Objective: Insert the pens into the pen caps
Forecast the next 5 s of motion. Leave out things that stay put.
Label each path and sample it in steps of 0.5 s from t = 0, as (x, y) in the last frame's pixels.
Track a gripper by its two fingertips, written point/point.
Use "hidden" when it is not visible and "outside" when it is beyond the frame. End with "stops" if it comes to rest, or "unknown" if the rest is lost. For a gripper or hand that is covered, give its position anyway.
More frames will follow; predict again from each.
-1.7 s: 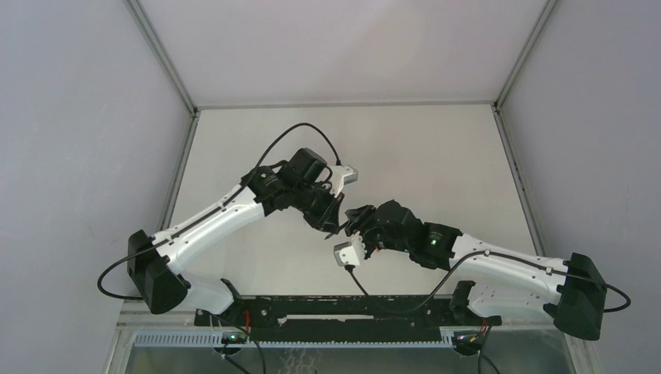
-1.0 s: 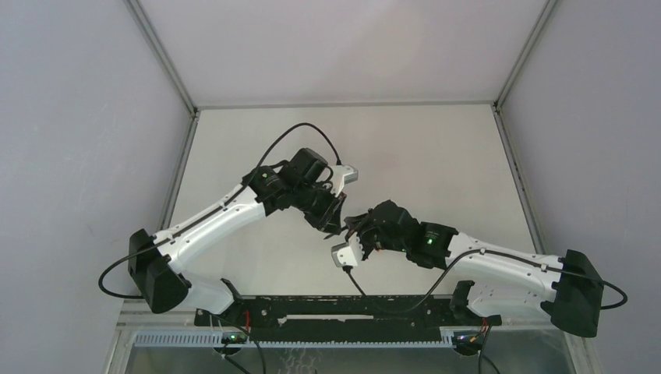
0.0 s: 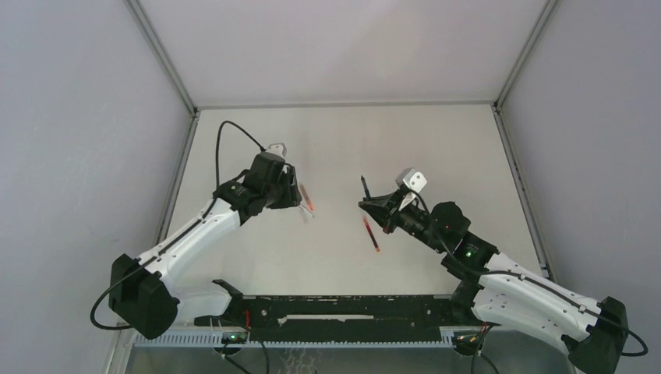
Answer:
black pen: (367, 193) (374, 191) (381, 189) (382, 189) (382, 189) (380, 190) (373, 196) (368, 200) (367, 202) (367, 200) (371, 196)
clear pen cap: (305, 216) hidden hidden hidden (304, 221) (303, 222) hidden hidden hidden hidden (344, 223)
robot's left gripper: (286, 199)/(300, 198) (296, 212)/(308, 211) (297, 221)/(308, 221) (298, 221)/(309, 220) (298, 217)/(305, 216) (300, 217)/(303, 217) (297, 224)/(300, 224) (303, 224)/(306, 225) (308, 225)/(311, 225) (326, 202)/(330, 202) (324, 204)/(329, 205)
robot's right gripper: (363, 200)/(363, 200) (372, 195)/(372, 195) (376, 199)/(376, 199) (376, 200)/(376, 200) (376, 200)/(376, 200) (375, 201)/(375, 201) (370, 204)/(370, 204) (365, 212)/(365, 212) (365, 217)/(365, 217) (360, 209)/(360, 209) (365, 208)/(365, 208)

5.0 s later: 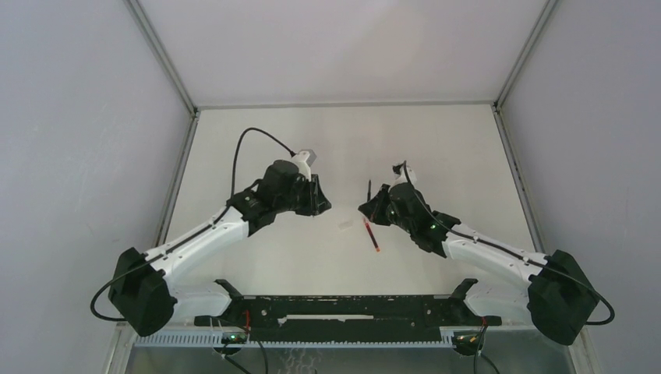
black pen: (369, 196) (392, 194) (402, 197) (404, 198) (405, 200) (404, 202) (397, 203) (380, 204) (368, 203) (394, 198) (406, 197)
clear pen cap: (344, 223) (344, 223) (344, 223) hidden hidden hidden (332, 229) (345, 225) (358, 220) stops
robot's left gripper: (324, 204)/(330, 205) (333, 206)/(343, 210) (340, 210)/(352, 222) (343, 215)/(352, 226) (343, 217)/(348, 224) (344, 221)/(347, 224) (336, 226)/(339, 228) (343, 213)/(347, 214) (349, 210)/(352, 211) (343, 208)/(350, 210) (352, 208)/(361, 211)
robot's right gripper: (364, 207)/(364, 207) (388, 206)/(388, 206) (396, 208)/(396, 208) (397, 210)/(397, 210) (399, 211)/(399, 211) (399, 213)/(399, 213) (390, 214)/(390, 214) (368, 219)/(368, 219) (358, 216)/(358, 216) (391, 207)/(391, 207) (400, 209)/(400, 209)

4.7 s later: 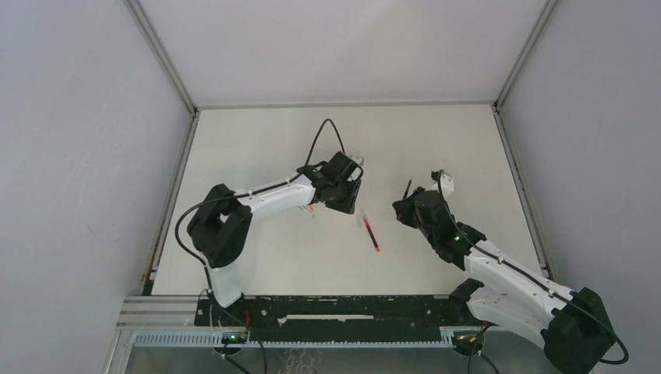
black pen: (405, 195) (407, 199) (406, 200) (406, 200) (405, 201) (405, 201) (404, 202) (392, 205) (373, 204) (359, 204) (354, 204)
clear pen cap: (358, 220) (358, 220) (358, 221) (357, 222) hidden hidden (343, 227) (332, 231) (337, 227) (342, 224) (344, 223)
robot's left gripper: (345, 209)/(353, 211) (352, 213)/(362, 216) (351, 218)/(360, 221) (353, 217)/(360, 220) (339, 224)/(343, 225) (339, 222)/(345, 225) (342, 222)/(345, 223) (332, 227)/(334, 228) (338, 217)/(340, 218) (343, 218)/(344, 218) (344, 217)/(345, 217)
robot's right gripper: (397, 205)/(397, 205) (400, 210)/(400, 210) (399, 210)/(399, 210) (399, 211)/(399, 211) (398, 212)/(398, 212) (398, 212)/(398, 212) (398, 212)/(398, 212) (387, 216)/(387, 216) (366, 220)/(366, 220) (352, 215)/(352, 215) (347, 217)/(347, 217)

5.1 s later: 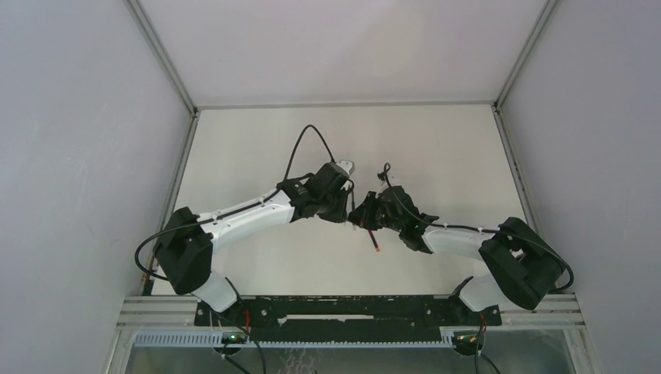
black pen: (353, 204) (353, 204) (354, 203) (354, 202) (354, 202) (355, 201) (357, 199) (363, 192) (353, 188) (331, 197) (327, 199)
clear pen cap: (344, 223) (344, 223) (345, 222) (345, 222) (345, 222) (346, 222) (345, 212) (336, 191) (314, 166) (303, 161) (302, 162)
robot's left gripper: (344, 217)/(345, 217) (344, 217)/(346, 218) (346, 217)/(347, 217) (345, 216)/(349, 217) (347, 217)/(348, 217) (347, 217)/(348, 217) (345, 210)/(346, 211) (338, 185)/(339, 186) (316, 163)/(317, 164) (304, 158)/(305, 159) (308, 159)/(309, 161)
robot's right gripper: (347, 218)/(347, 218) (347, 218)/(347, 218) (348, 216)/(348, 216) (347, 216)/(347, 216) (347, 215)/(347, 215) (348, 215)/(348, 215) (349, 211)/(349, 211) (360, 201)/(360, 201) (345, 197)/(345, 197) (323, 208)/(323, 208) (319, 210)/(319, 210)

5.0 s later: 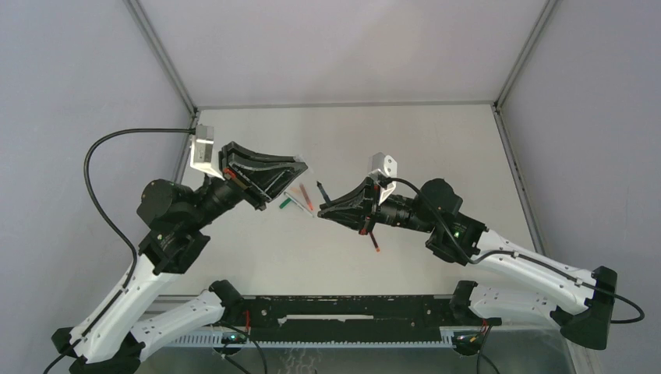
black pen: (327, 199) (327, 199) (328, 198) (331, 197) (333, 193) (336, 190) (337, 187) (336, 191) (335, 193) (335, 190) (335, 185)
clear pen cap: (302, 162) (310, 165) (313, 166) (318, 167) (323, 168) (326, 167) (330, 164) (328, 171) (326, 175) (326, 170) (327, 166)
robot's left gripper: (307, 159)/(308, 160) (316, 163)/(316, 165) (317, 165)/(317, 166) (321, 164)/(322, 165) (326, 166)/(327, 168) (330, 166)/(331, 168) (331, 162)/(335, 177) (312, 142)/(321, 159) (331, 151)/(338, 166) (334, 160)/(334, 161) (335, 157)/(335, 157)
robot's right gripper: (319, 210)/(319, 210) (319, 209)/(319, 209) (320, 207)/(320, 207) (322, 206)/(322, 206) (325, 203)/(325, 203) (328, 199)/(328, 199) (329, 195)/(329, 195) (328, 201)/(328, 201) (326, 202)/(326, 202) (327, 198)/(327, 198) (329, 193)/(329, 193)

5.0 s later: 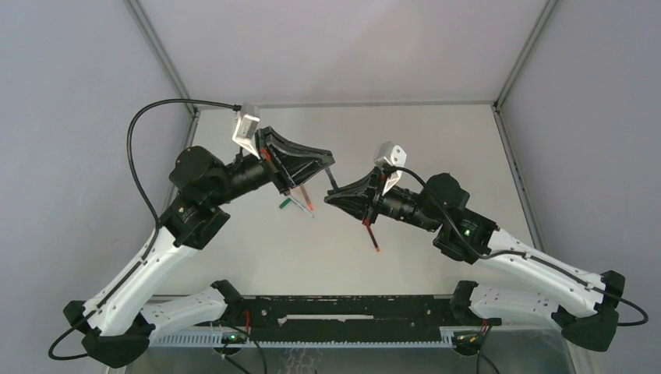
black pen: (335, 186) (342, 180) (350, 175) (354, 170) (362, 171) (369, 175) (371, 177) (370, 177) (374, 171) (377, 160) (378, 152)
clear pen cap: (326, 166) (333, 161) (340, 155) (344, 151) (350, 154) (358, 159) (359, 160) (360, 162) (368, 152) (376, 137) (376, 127)
robot's left gripper: (334, 157)/(334, 157) (350, 158)/(350, 158) (357, 151)/(357, 151) (360, 147)/(360, 147) (365, 150)/(365, 150) (374, 157)/(374, 157) (375, 159)/(375, 159) (376, 160)/(376, 160) (370, 167)/(372, 173) (359, 162)/(365, 181) (289, 153)/(313, 156)
robot's right gripper: (328, 193)/(328, 193) (343, 190)/(343, 190) (349, 178)/(349, 178) (347, 174)/(347, 174) (353, 171)/(353, 171) (364, 179)/(364, 179) (365, 180)/(365, 180) (365, 182)/(365, 182) (360, 173)/(360, 173) (359, 168)/(359, 168) (371, 167)/(371, 167)

